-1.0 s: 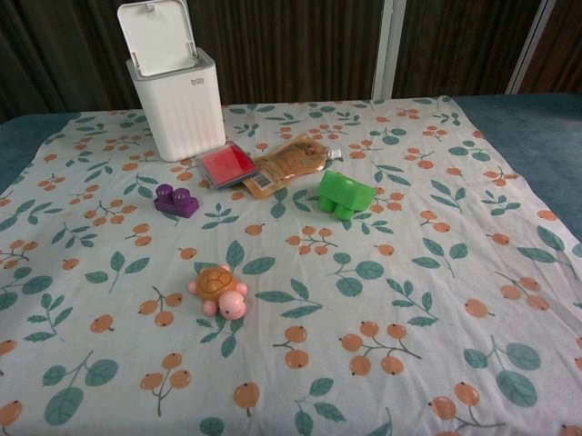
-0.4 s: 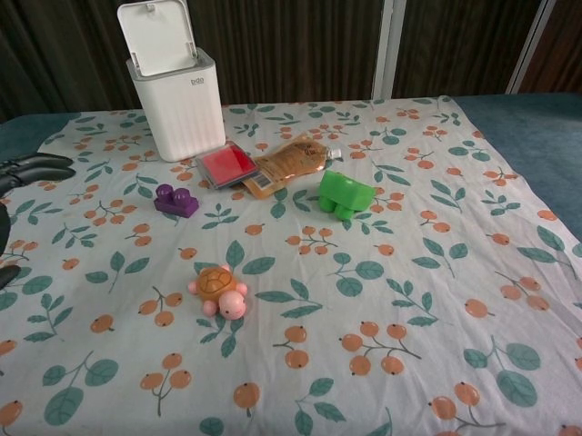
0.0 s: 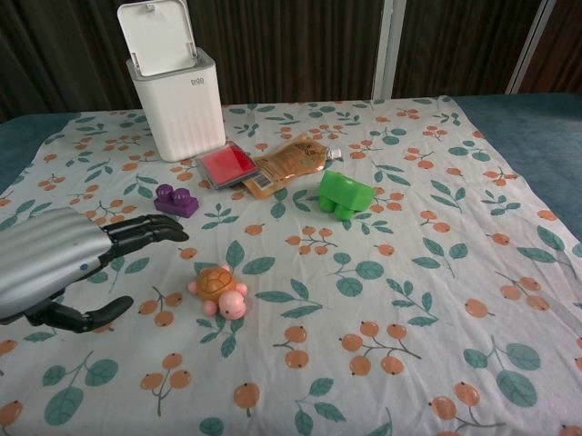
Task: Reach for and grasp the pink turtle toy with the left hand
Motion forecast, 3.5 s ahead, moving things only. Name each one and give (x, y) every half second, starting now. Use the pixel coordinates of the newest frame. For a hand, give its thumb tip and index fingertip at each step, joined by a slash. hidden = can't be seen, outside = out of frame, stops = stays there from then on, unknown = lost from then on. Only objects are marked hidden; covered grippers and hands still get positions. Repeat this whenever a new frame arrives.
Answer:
pink turtle toy: (219, 292) (219, 292) (213, 293) (215, 287) (220, 290) (220, 288) (226, 288) (234, 294)
left robot hand: (131, 300)/(187, 237) (189, 307)/(232, 269) (198, 294)/(213, 276) (202, 289)/(216, 271) (200, 295)/(249, 227) (205, 298)/(232, 268) (212, 296)/(237, 261) (216, 299)/(259, 245)

